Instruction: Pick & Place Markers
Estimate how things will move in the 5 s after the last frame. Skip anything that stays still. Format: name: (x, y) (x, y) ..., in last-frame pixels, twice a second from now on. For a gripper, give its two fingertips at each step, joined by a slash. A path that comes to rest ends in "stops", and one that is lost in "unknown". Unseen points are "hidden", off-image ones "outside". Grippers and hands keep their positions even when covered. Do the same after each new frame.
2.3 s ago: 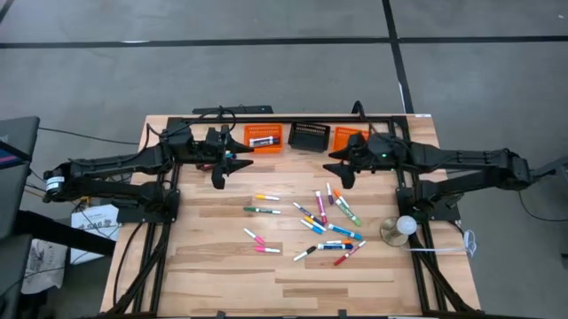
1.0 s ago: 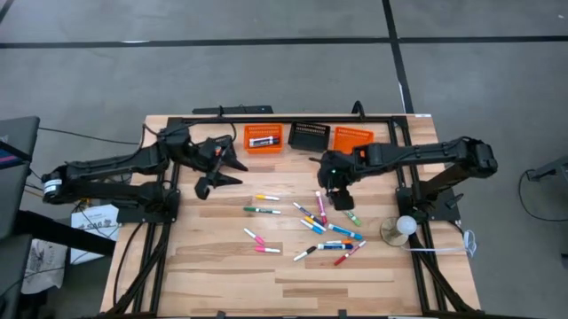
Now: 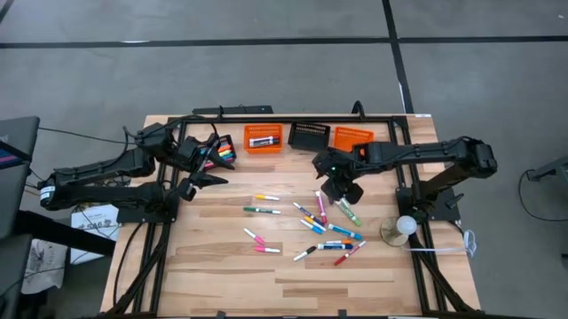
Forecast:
thick magenta marker: (320, 206) (320, 206) hidden hidden hidden hidden (314, 204) (309, 194) (293, 181) (289, 180) (287, 177)
small white marker with blue cap: (311, 227) (311, 227) (311, 227) (311, 227) (311, 227) (309, 229) (298, 232) stops
robot's right gripper: (328, 190)/(317, 179) (325, 197)/(314, 188) (326, 210)/(313, 203) (329, 212)/(316, 205) (326, 209)/(315, 203) (321, 208)/(317, 205) (318, 201)/(315, 200) (310, 188)/(308, 186) (292, 183)/(290, 181) (290, 187)/(288, 185) (295, 184)/(293, 183)

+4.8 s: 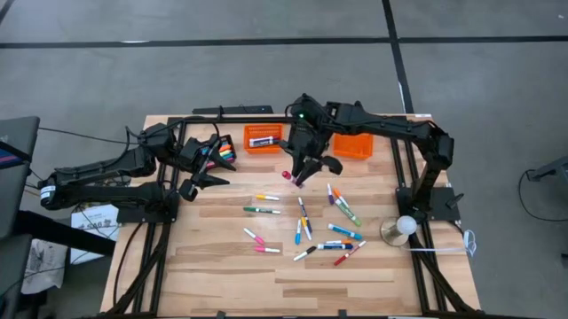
thick magenta marker: (293, 179) (279, 173) (270, 128) (263, 116) (262, 126) (264, 132) (264, 134) stops
robot's left gripper: (235, 170)/(229, 182) (235, 168)/(229, 180) (232, 166)/(226, 178) (223, 172)/(218, 184) (226, 170)/(222, 181) stops
robot's right gripper: (297, 185)/(294, 184) (281, 175)/(279, 173) (270, 130)/(269, 127) (261, 121)/(261, 119) (257, 129)/(257, 126) (264, 138)/(264, 135) (264, 139)/(264, 135) (263, 139)/(263, 135) (263, 138)/(263, 130) (259, 130)/(261, 122) (257, 134)/(259, 127)

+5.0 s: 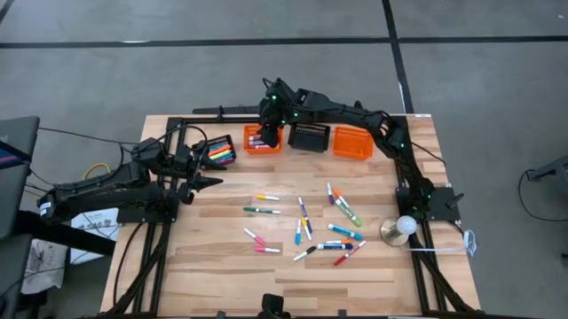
robot's right gripper: (257, 133)/(259, 126) (272, 139)/(273, 131) (306, 161)/(308, 153) (330, 195)/(332, 186) (331, 196)/(333, 187) (344, 205)/(346, 197) (348, 213)/(353, 203) (346, 215)/(354, 207) (348, 220)/(356, 212) stops

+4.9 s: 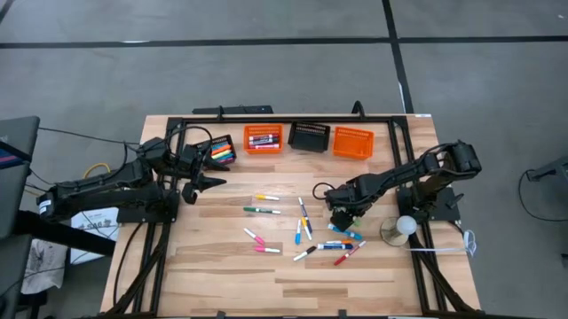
thick light green marker: (349, 213) (348, 214) (348, 213) (353, 213) (345, 204) (307, 201) (293, 182) (279, 162) (266, 142) (264, 123) (263, 129)
robot's right gripper: (346, 222)/(355, 214) (347, 221)/(354, 214) (351, 219)/(353, 218) (357, 217)/(358, 215) (353, 210)/(354, 209) (307, 207)/(306, 205) (305, 199)/(302, 196) (280, 174)/(280, 172) (268, 147)/(269, 145) (267, 129)/(267, 127) (266, 134)/(266, 132)

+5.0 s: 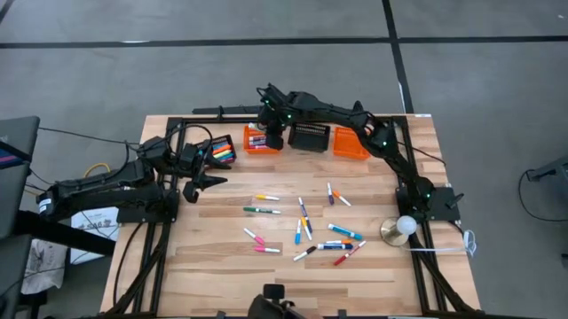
thick light green marker: (263, 129) (262, 131) (262, 132) (264, 144) stops
robot's right gripper: (266, 134)/(266, 132) (264, 136)/(265, 134) (264, 137)/(265, 135) (264, 140)/(264, 134) (272, 143)/(271, 138) (300, 169)/(300, 168) (330, 197)/(330, 196) (340, 223)/(341, 220) (343, 238)/(346, 228) (337, 234)/(340, 222) (338, 231)/(341, 222)

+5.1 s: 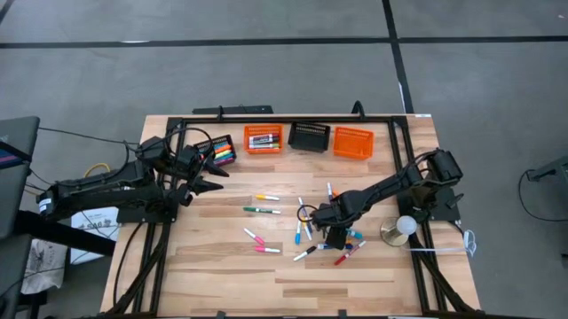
thick light blue marker: (345, 231) (345, 229) (332, 208) (298, 173) (274, 156) (256, 155) (255, 155) (256, 154) (256, 153) (255, 151) (254, 149)
robot's left gripper: (228, 176)/(223, 187) (228, 176)/(223, 187) (228, 176)/(223, 187) (230, 167)/(225, 178) (249, 159)/(246, 168) (256, 153)/(254, 162) (258, 151)/(256, 160) (265, 152)/(263, 159) (263, 155)/(263, 158) (263, 153)/(262, 156) (260, 150)/(260, 152)
robot's right gripper: (339, 231)/(341, 223) (338, 227)/(339, 224) (324, 208)/(325, 206) (294, 167)/(294, 165) (271, 151)/(271, 150) (252, 151)/(252, 149) (251, 149)/(251, 148) (252, 150)/(252, 148) (253, 149)/(253, 148) (258, 152)/(256, 145) (282, 146)/(282, 138)

